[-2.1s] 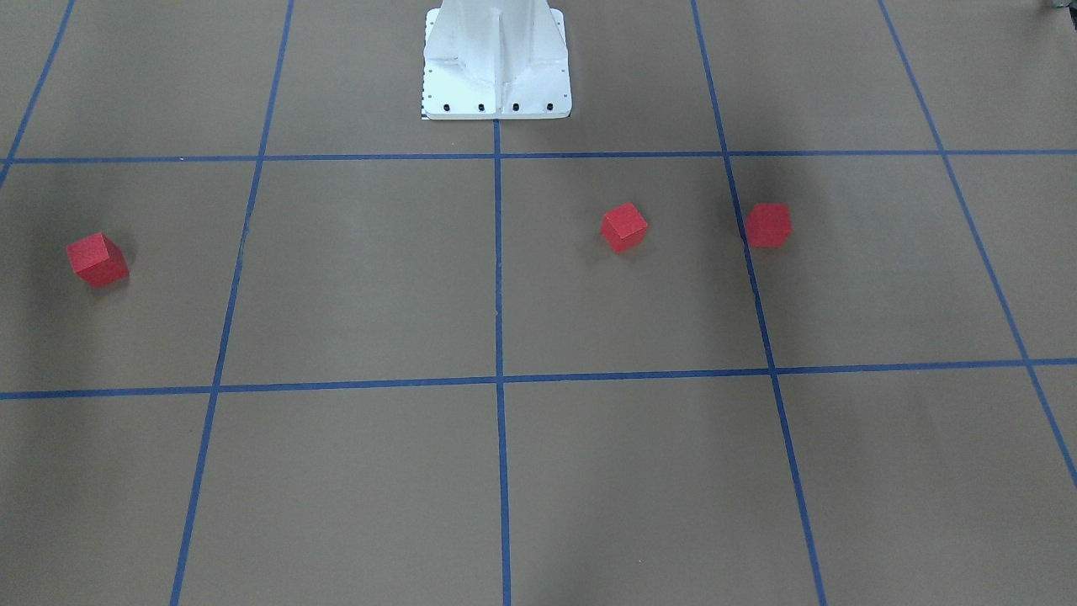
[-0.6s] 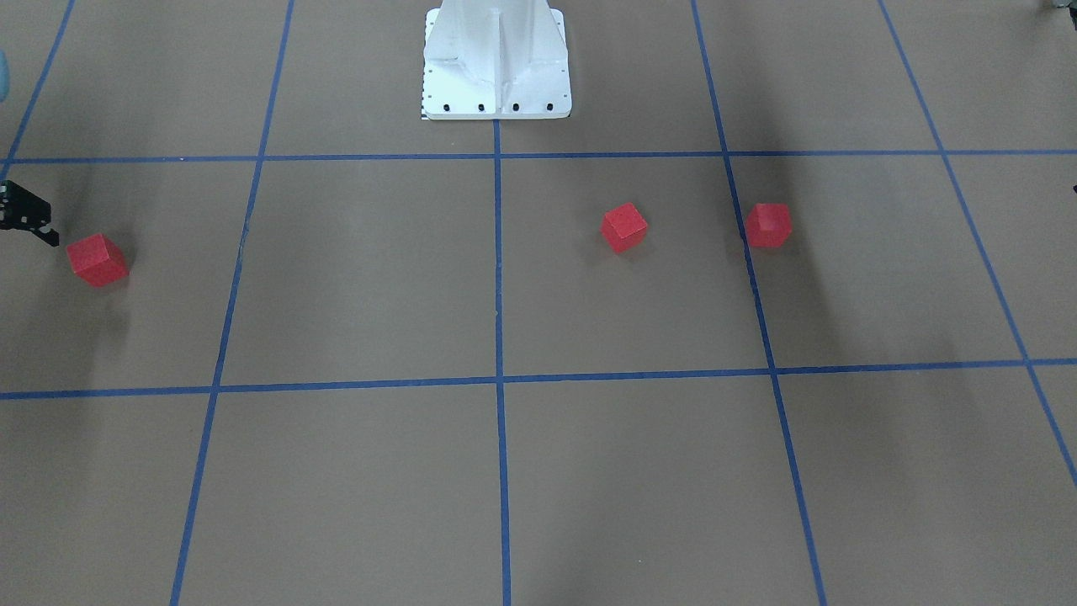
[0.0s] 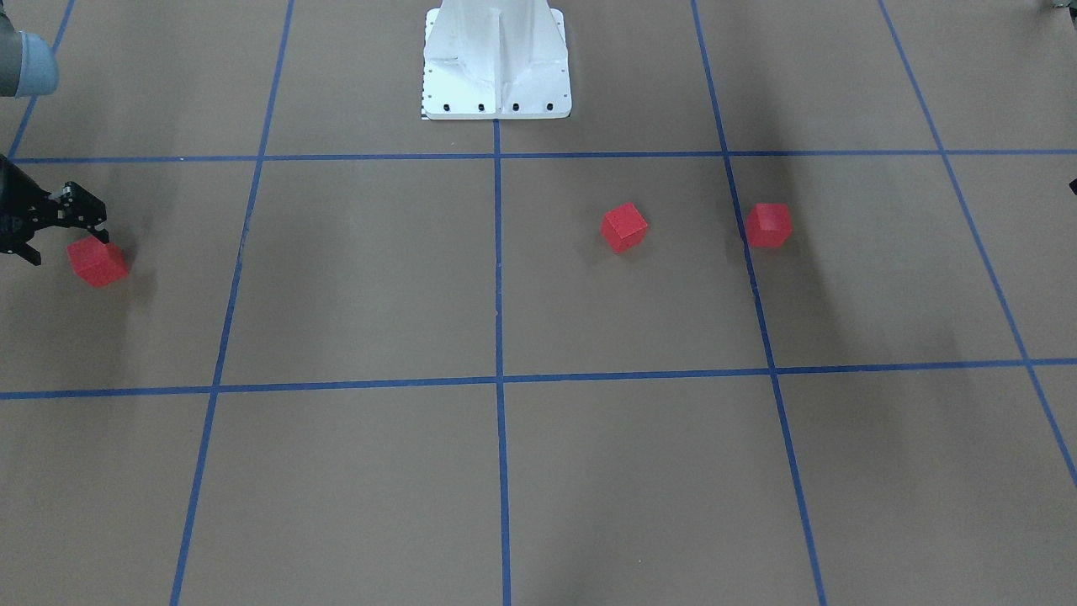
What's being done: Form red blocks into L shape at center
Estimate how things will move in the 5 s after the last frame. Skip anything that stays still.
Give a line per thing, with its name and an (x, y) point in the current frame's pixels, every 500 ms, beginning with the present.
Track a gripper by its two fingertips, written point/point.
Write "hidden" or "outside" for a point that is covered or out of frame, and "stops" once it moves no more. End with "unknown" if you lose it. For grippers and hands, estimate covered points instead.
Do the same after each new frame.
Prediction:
red block: (98, 259) (101, 259) (147, 259) (284, 259) (413, 259) (445, 255) (477, 250) (499, 247) stops
robot's left gripper: outside/(1075, 192) outside/(1075, 192) outside/(1075, 192) outside/(1075, 192) outside/(1075, 195) outside/(1075, 195) outside/(1075, 195) outside/(1075, 195) outside/(1075, 196) outside/(1067, 196) (1007, 220)/(971, 223)
robot's right gripper: (105, 241)/(42, 262) (121, 247)/(62, 267) (127, 249)/(93, 262) (236, 264)/(200, 274) (444, 259)/(409, 262) (518, 256)/(485, 255) (519, 250)/(487, 249) (517, 247)/(485, 246) (513, 246)/(481, 245) (520, 244)/(483, 244) (513, 212)/(455, 215)

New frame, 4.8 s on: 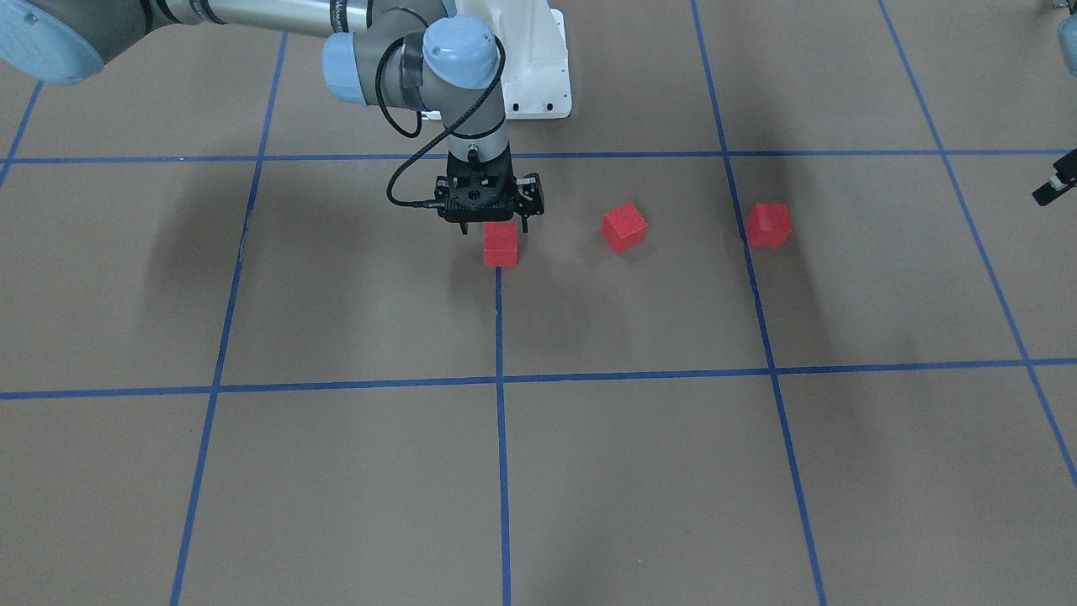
red block: (624, 227) (624, 227) (624, 227) (624, 227) (624, 227) (615, 232) (604, 238) (583, 254) (545, 290) hidden hidden
robot's left gripper: outside/(1038, 202) (907, 223)/(871, 231) (770, 212)/(730, 224) (666, 201)/(625, 225) (647, 208)/(604, 231) (649, 219)/(608, 240) (632, 227)/(607, 240) (595, 261)/(564, 266) (551, 297)/(518, 297) (520, 300)/(486, 299) (516, 293)/(483, 291)
robot's right gripper: (523, 231)/(469, 233) (490, 203)/(429, 207) (423, 231)/(357, 237) (372, 262)/(303, 269) (364, 270)/(297, 278) stops

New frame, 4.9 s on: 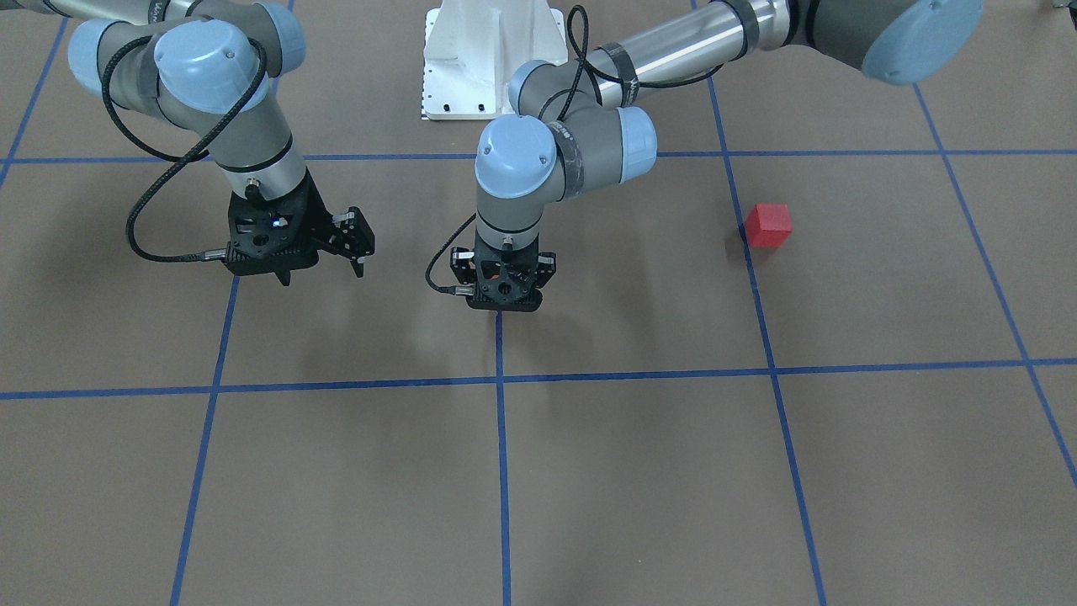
robot's left gripper: (516, 295)/(483, 293) (516, 289)/(483, 287) (517, 281)/(484, 279) (517, 277)/(484, 275) (518, 275)/(486, 273) (517, 273)/(485, 271) (516, 271)/(484, 269) (516, 270)/(483, 268) (545, 252)/(489, 247) (664, 213)/(608, 208) (782, 203)/(726, 200)

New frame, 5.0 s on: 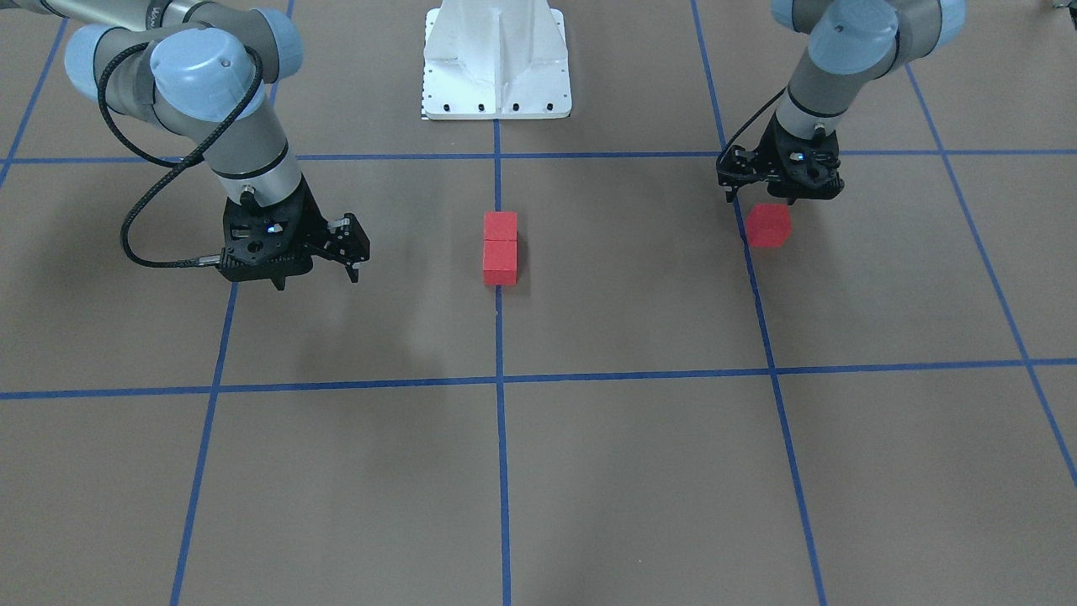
red block: (769, 226) (769, 226) (768, 226) (766, 227) (746, 227) (700, 240) (638, 265) (587, 268) (559, 259) (547, 259) (538, 259)
robot's left gripper: (786, 203)/(730, 200) (802, 210)/(747, 206) (798, 219)/(744, 215) (791, 228)/(741, 224) (770, 227)/(738, 224) (725, 232)/(694, 239) (650, 256)/(633, 282) (592, 255)/(586, 285) (552, 250)/(549, 281) (543, 251)/(540, 281) (541, 249)/(538, 279)

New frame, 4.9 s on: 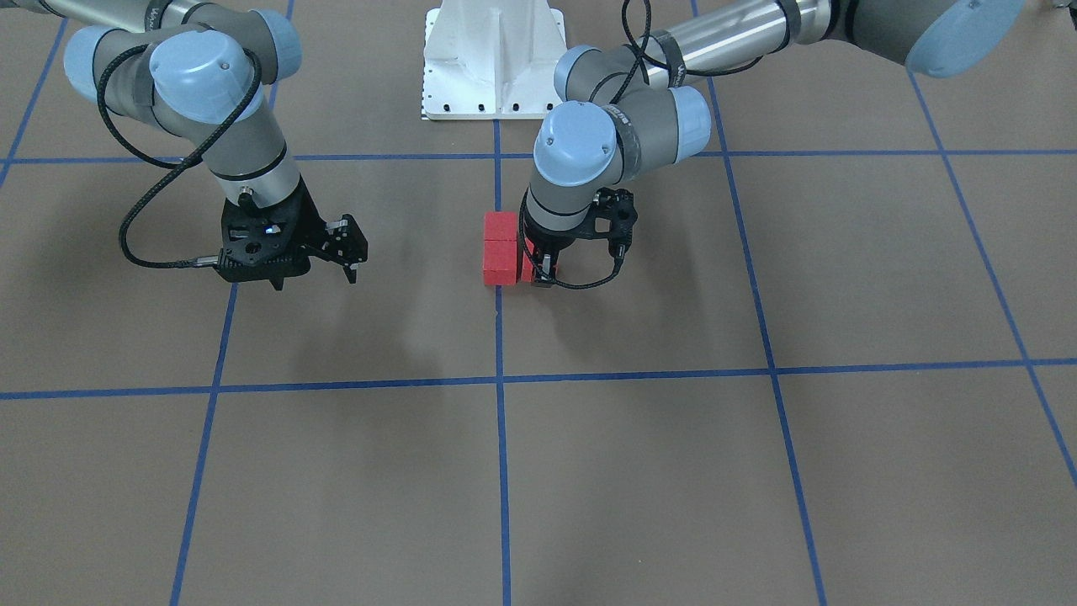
robot's left gripper: (541, 249)/(538, 279) (540, 249)/(538, 280) (535, 249)/(533, 279) (532, 248)/(530, 277) (532, 241)/(529, 281) (535, 232)/(530, 282) (616, 192)/(604, 238) (729, 191)/(705, 229) (882, 211)/(846, 235) (1023, 227)/(975, 238) (1034, 224)/(984, 229)
robot's right gripper: (351, 281)/(284, 288) (348, 281)/(281, 288) (347, 282)/(280, 288) (346, 282)/(279, 288) (344, 283)/(278, 288) (343, 283)/(276, 288) (338, 284)/(271, 290) (290, 295)/(224, 300) (148, 295)/(79, 302) outside outside

